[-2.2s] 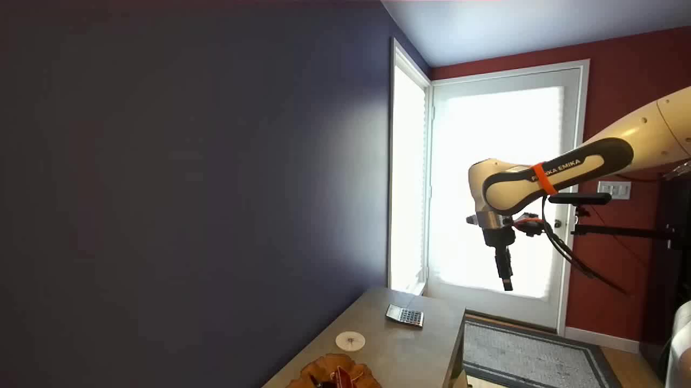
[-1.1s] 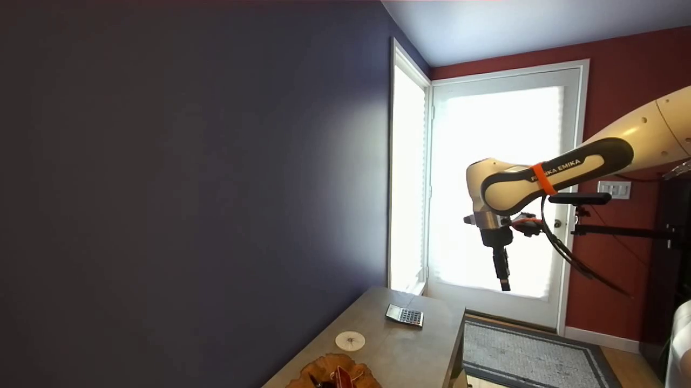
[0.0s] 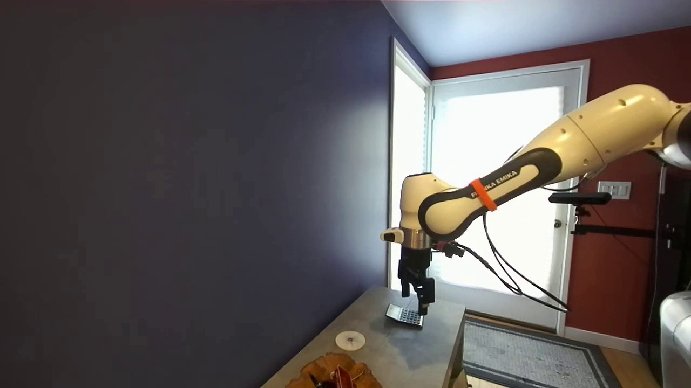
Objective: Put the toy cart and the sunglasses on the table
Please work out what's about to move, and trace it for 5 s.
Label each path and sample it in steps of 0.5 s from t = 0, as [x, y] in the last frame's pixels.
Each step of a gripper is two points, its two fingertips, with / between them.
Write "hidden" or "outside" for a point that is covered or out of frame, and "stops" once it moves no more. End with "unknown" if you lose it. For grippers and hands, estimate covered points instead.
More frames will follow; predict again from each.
gripper: [406, 296]/[422, 313] [395, 317]/[414, 329] [392, 318]/[411, 330] [371, 328]/[384, 344] [353, 336]/[364, 353] [346, 343]/[355, 360] [344, 357]/[353, 373] [340, 364]/[345, 373] [340, 369]/[342, 373] [341, 371]/[341, 372] [341, 354]/[342, 355]

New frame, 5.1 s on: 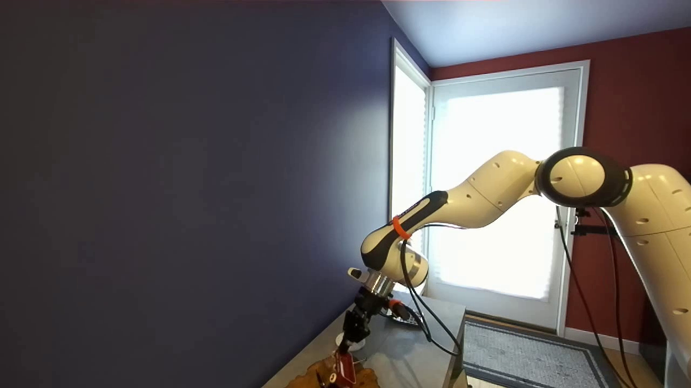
red toy cart: [344, 370] [372, 362] [400, 355] [406, 356] [396, 362] [388, 368] stops
gripper: [343, 350]/[343, 351] [371, 334]/[371, 334] [402, 336]/[402, 337] [406, 340]/[406, 340] [400, 349]/[400, 349] [392, 354]/[392, 355] [391, 355]/[391, 355] [388, 346]/[385, 350] [368, 325]/[367, 336] [353, 349]/[364, 368] [352, 354]/[366, 373]

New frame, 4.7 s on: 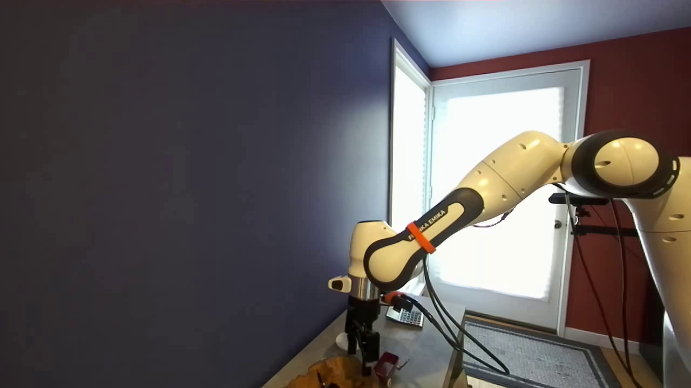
gripper: [352, 354]/[365, 373] [351, 362]/[369, 381] [342, 368]/[367, 384] [324, 376]/outside outside outside outside outside outside outside outside

